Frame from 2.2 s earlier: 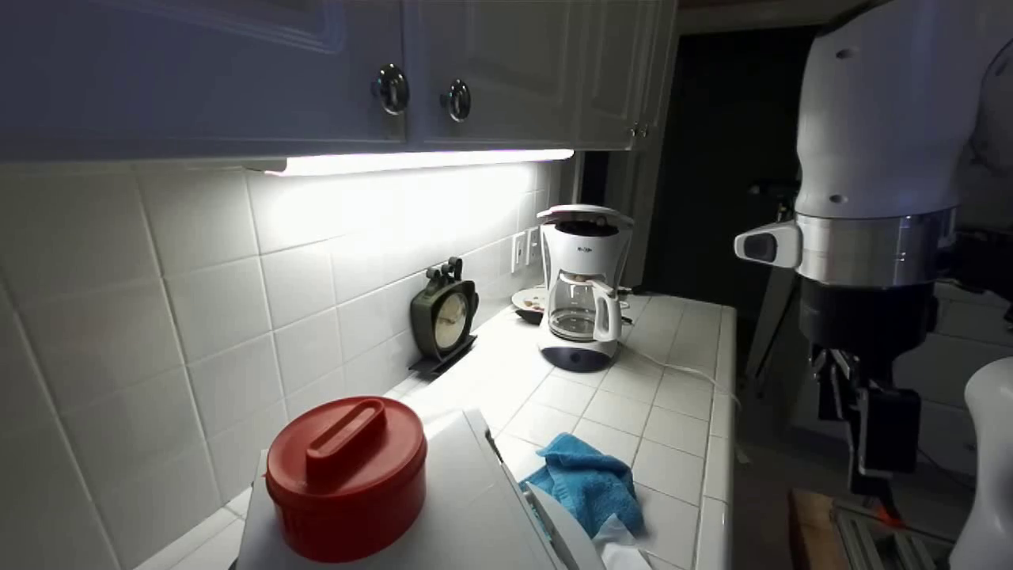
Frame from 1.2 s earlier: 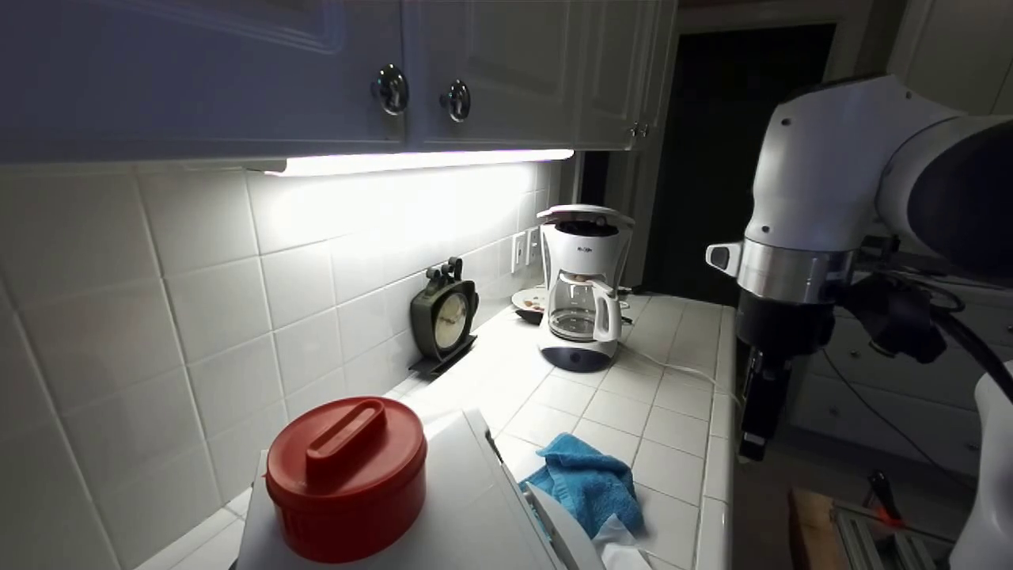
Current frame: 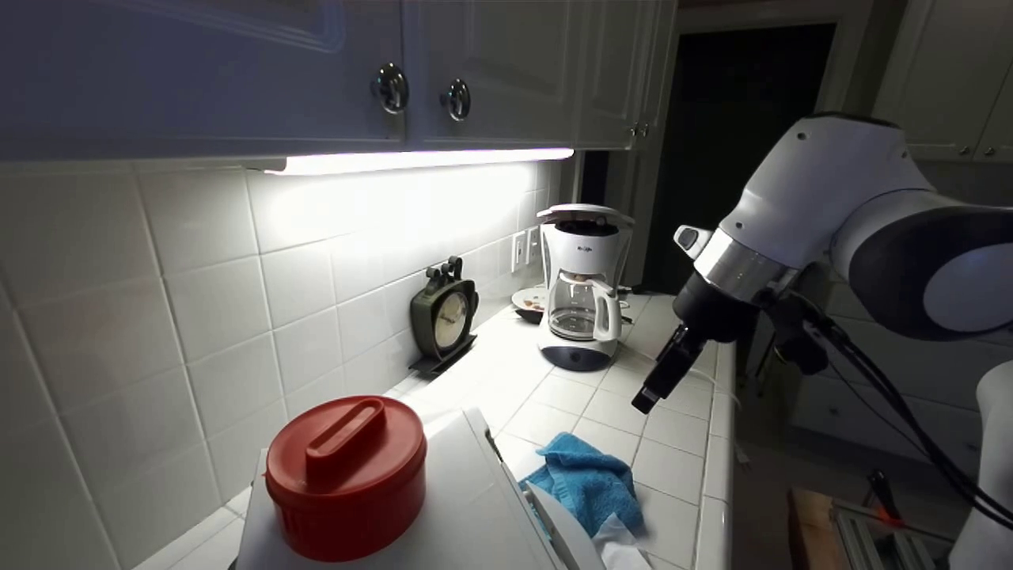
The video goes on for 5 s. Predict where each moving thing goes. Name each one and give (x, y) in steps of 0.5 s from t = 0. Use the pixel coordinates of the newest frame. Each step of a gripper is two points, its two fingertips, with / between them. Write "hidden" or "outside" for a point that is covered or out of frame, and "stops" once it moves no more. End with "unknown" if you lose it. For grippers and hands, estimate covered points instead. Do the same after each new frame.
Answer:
blue cloth: (582, 488) (582, 488) (582, 488) (582, 488) (581, 483) (587, 458) (600, 446) stops
gripper: (658, 376)/(640, 406) (638, 411)/(626, 432) (605, 443)/(603, 448) (600, 484)/(599, 486) (594, 484)/(594, 486) (607, 460)/(607, 462) (626, 431)/(621, 441) (637, 395)/(625, 424) (641, 378)/(628, 413) (627, 380)/(612, 412) (626, 393)/(613, 420)

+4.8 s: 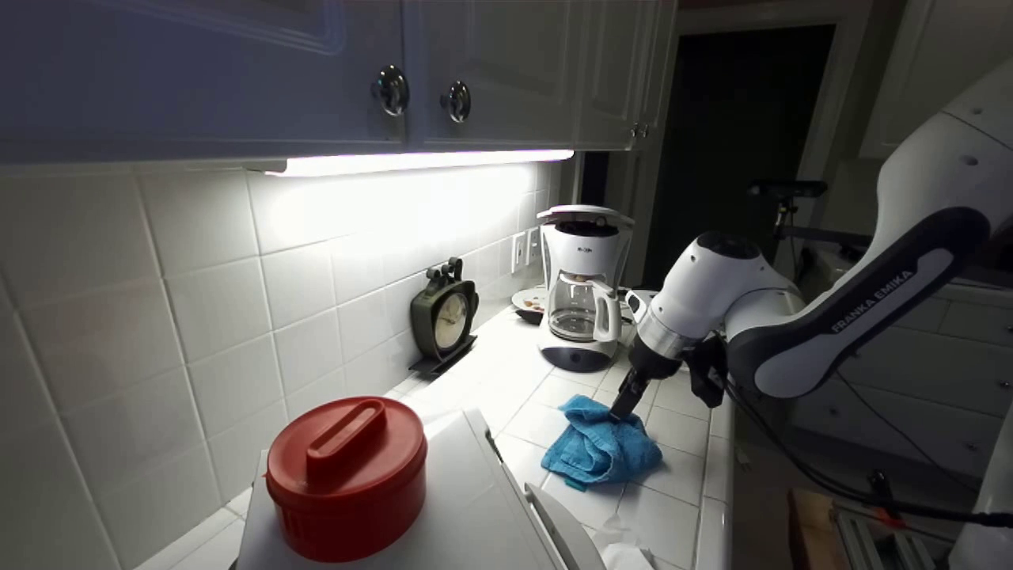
blue cloth: (602, 445) (602, 441) (602, 439) (602, 439) (602, 439) (602, 438) (603, 437) (604, 436) (611, 443) (624, 456) (632, 450)
gripper: (626, 388)/(611, 420) (628, 393)/(617, 413) (641, 388)/(629, 407) (639, 374)/(620, 403) (618, 381)/(598, 407) (616, 400)/(602, 418) (623, 411)/(605, 436) (617, 423)/(607, 438) (605, 430)/(603, 432) (621, 437)/(619, 439) (643, 417)/(641, 420)

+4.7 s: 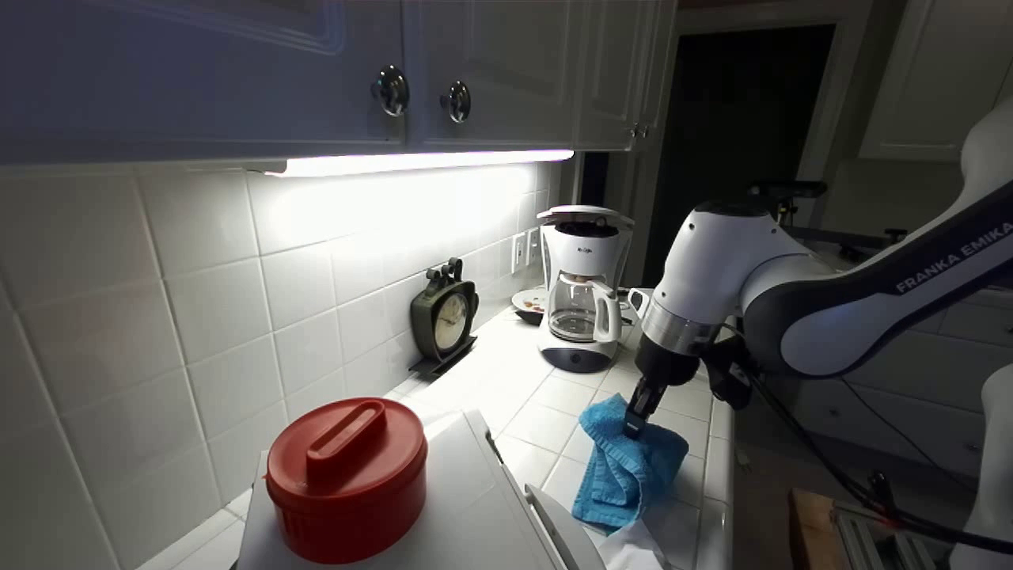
blue cloth: (628, 461) (633, 445) (638, 435) (643, 435) (649, 434) stops
gripper: (630, 430)/(629, 433) (643, 409)/(641, 411) (637, 388)/(635, 390) (647, 376)/(644, 378) (657, 382)/(640, 394) (672, 371)/(643, 394) (669, 377)/(653, 391) (664, 392)/(663, 393) (659, 377)/(646, 388) (660, 372)/(634, 395) (656, 387)/(635, 406)

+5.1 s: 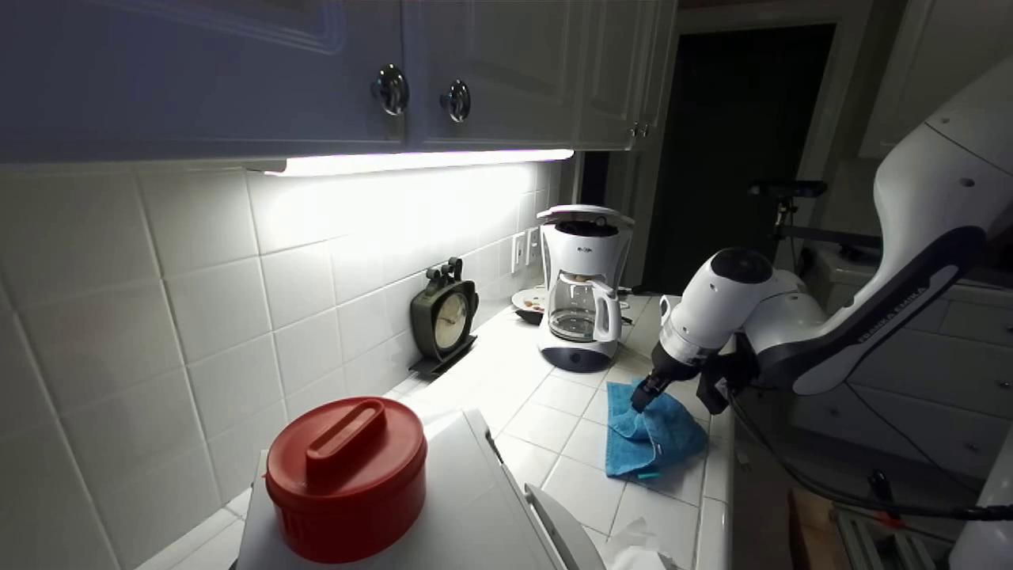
blue cloth: (652, 432) (645, 433) (634, 437) (633, 449) (633, 453) (633, 453) (632, 451) (631, 448) (630, 445) (639, 439) (649, 432)
gripper: (655, 389)/(636, 407) (645, 398)/(640, 403) (631, 401)/(627, 404) (648, 399)/(639, 405) (664, 387)/(652, 395) (658, 371)/(631, 387) (648, 393)/(626, 408) (640, 404)/(633, 410) (634, 395)/(632, 397) (641, 388)/(638, 389) (655, 376)/(652, 378)

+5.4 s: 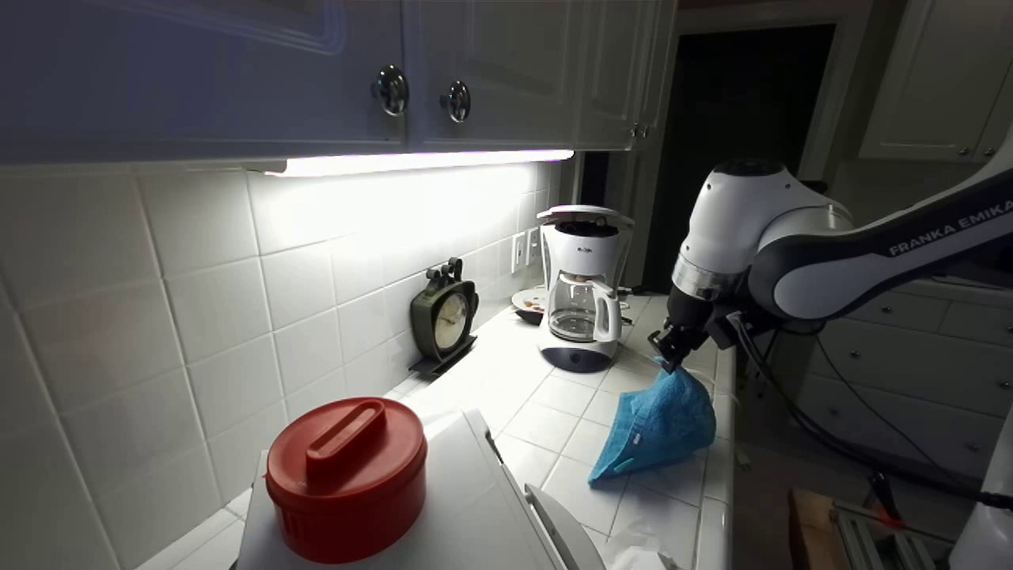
blue cloth: (657, 426) (658, 433) (655, 442) (655, 442) (655, 442) (657, 441) (658, 434) (658, 432) (656, 434) (651, 436) (638, 441)
gripper: (670, 366)/(667, 367) (680, 366)/(671, 369) (676, 367)/(674, 368) (683, 371)/(663, 381) (674, 368)/(643, 390) (671, 379)/(649, 398) (671, 388)/(661, 398) (668, 393)/(667, 394) (654, 386)/(652, 387) (646, 384)/(645, 385) (651, 401)/(650, 402)

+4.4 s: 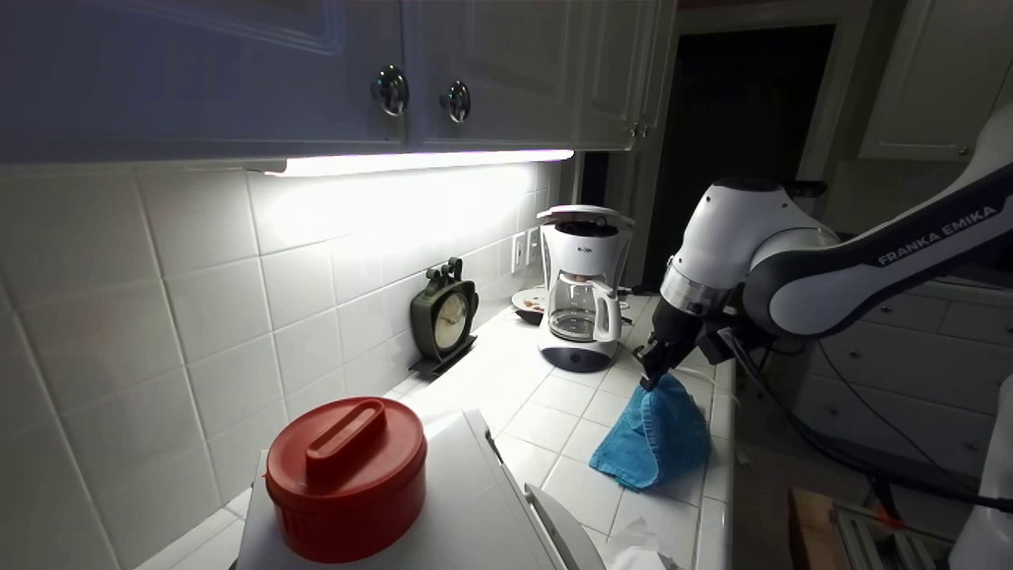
blue cloth: (654, 435) (639, 440) (638, 446) (641, 452) (646, 459) (646, 461) (647, 464) (647, 465) (645, 462) (642, 455) (636, 443)
gripper: (647, 385)/(646, 385) (649, 395)/(648, 396) (655, 419)/(654, 420) (677, 454)/(677, 455) (690, 449)/(686, 469) (691, 410)/(683, 447) (695, 405)/(688, 442) (675, 425)/(671, 442) (668, 450)/(668, 451) (655, 446)/(655, 447) (647, 432)/(646, 434)

